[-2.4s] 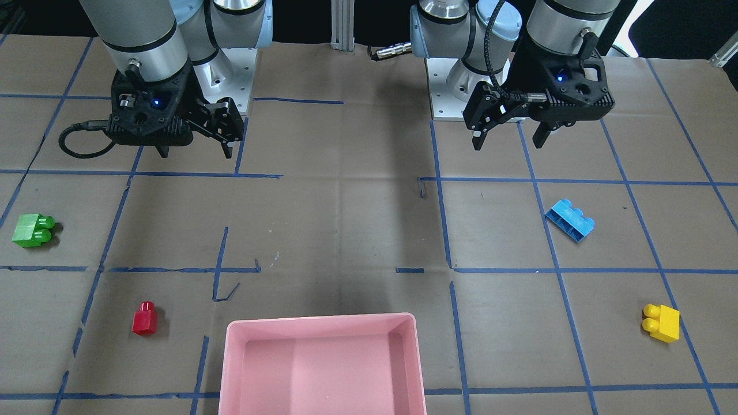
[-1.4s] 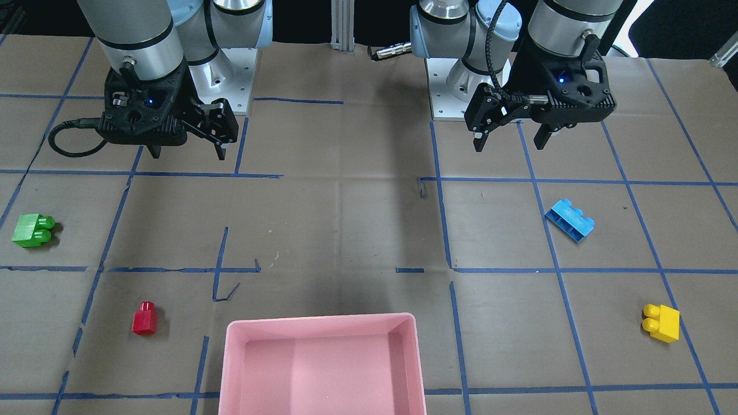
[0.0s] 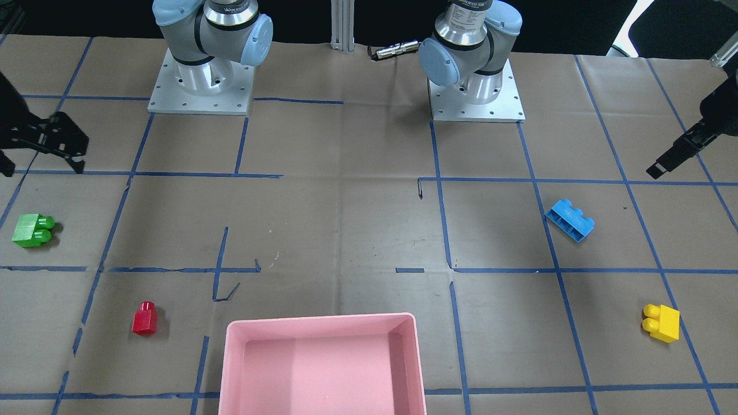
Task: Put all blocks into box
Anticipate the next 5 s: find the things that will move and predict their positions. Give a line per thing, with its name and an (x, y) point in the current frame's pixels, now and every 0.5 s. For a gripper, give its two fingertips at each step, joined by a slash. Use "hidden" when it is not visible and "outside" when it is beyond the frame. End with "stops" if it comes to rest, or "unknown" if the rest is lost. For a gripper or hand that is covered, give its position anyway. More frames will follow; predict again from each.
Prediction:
blue block: (570, 219) (570, 219) (570, 219) (570, 219) (570, 219) (573, 220) (590, 225) (608, 230) (619, 238) (573, 281) hidden
robot's left gripper: (679, 154)/(652, 176) (639, 175)/(616, 198) (610, 198)/(589, 220) (599, 212)/(580, 234) (590, 214)/(571, 236) (584, 216)/(566, 236) (581, 222)/(568, 235) (602, 230)/(589, 243) (647, 242)/(630, 256) (611, 285)/(579, 294) (491, 348)/(453, 348)
robot's right gripper: (83, 170)/(19, 172) outside (5, 223)/outside (12, 239)/outside (14, 248)/outside (47, 247)/(2, 248) (47, 238)/(3, 239) (45, 233)/(1, 234) (49, 231)/(6, 233) (50, 231)/(13, 232) (41, 219)/(11, 220)

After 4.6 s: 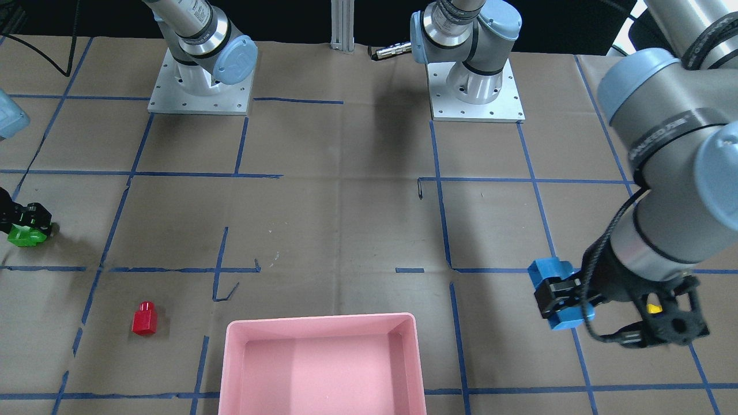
blue block: (560, 293) hidden hidden hidden hidden (374, 375) stops
green block: (29, 232) hidden hidden hidden hidden (121, 311) (150, 325) (209, 354) (267, 382) (302, 399) (302, 399)
robot's left gripper: (581, 304)/(546, 310) (461, 360)/(422, 358) (409, 386)/(374, 383) (386, 386)/(351, 383) (403, 387)/(346, 386) (535, 361)/(471, 366) (708, 329)/(644, 329) outside/(725, 289) outside/(691, 280) (704, 315)/(658, 294) (694, 324)/(650, 306)
robot's right gripper: (49, 230)/(16, 231) (31, 215)/(0, 215) outside outside (14, 239)/outside (87, 270)/(43, 274) (221, 341)/(179, 349) (332, 370)/(293, 380) (347, 362)/(291, 375) (260, 359)/(196, 369) (168, 327)/(102, 337)

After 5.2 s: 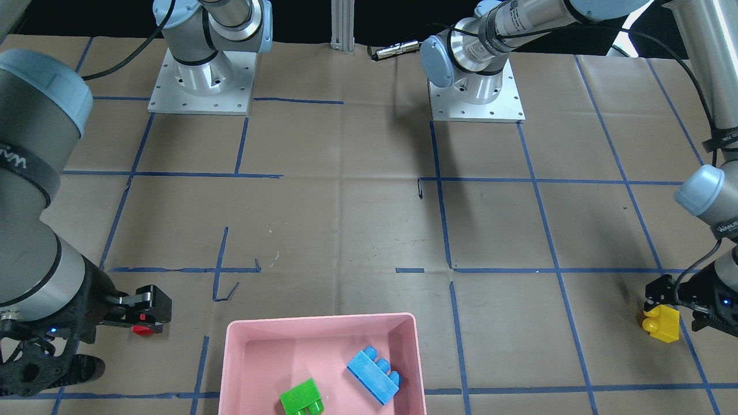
red block: (144, 319) (144, 319) (144, 319) (144, 319) (144, 319) (143, 320) (129, 315) (115, 310) (105, 305) (125, 305) (149, 306)
yellow block: (661, 322) (663, 323) (666, 324) (673, 337) (660, 354) (593, 368) hidden hidden hidden hidden hidden
robot's left gripper: (690, 326)/(646, 308) (679, 329)/(639, 311) (675, 329)/(648, 317) (735, 339)/(701, 328) (732, 349)/(693, 342) (576, 357)/(539, 361) (417, 345)/(382, 356) (378, 370)/(345, 382) (403, 389)/(353, 406) (453, 355)/(395, 371) (523, 277)/(464, 282)
robot's right gripper: (159, 326)/(96, 335) (155, 335)/(100, 343) (160, 334)/(111, 341) (170, 328)/(125, 333) (174, 321)/(131, 326) (170, 319)/(136, 323) (156, 319)/(137, 322) (139, 314)/(119, 317) (122, 301)/(100, 304) (129, 291)/(106, 294) (208, 319)/(184, 320)

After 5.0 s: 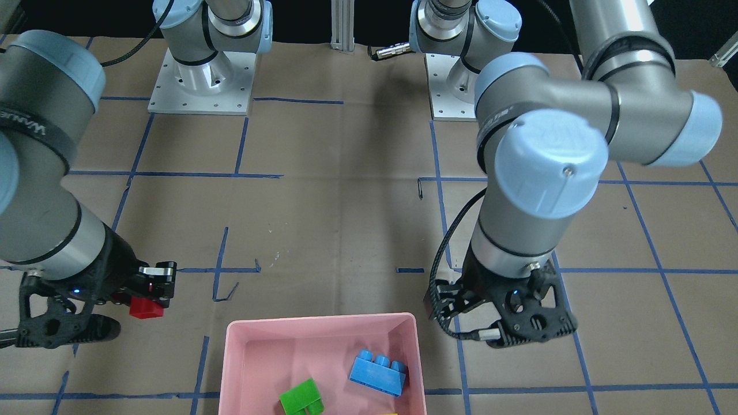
red block: (145, 304) (279, 365) hidden hidden hidden hidden (255, 367) stops
robot's left gripper: (521, 279)/(463, 285) (550, 195)/(492, 191) (534, 164)/(477, 157) stops
robot's right gripper: (204, 317)/(180, 319) (296, 360)/(273, 360) (334, 379)/(294, 381) (343, 378)/(284, 382) (342, 378)/(284, 382) (330, 372)/(268, 375) (285, 294)/(212, 294) (236, 174)/(158, 169) (237, 143)/(169, 138) (243, 139)/(183, 134) (235, 125)/(175, 119)

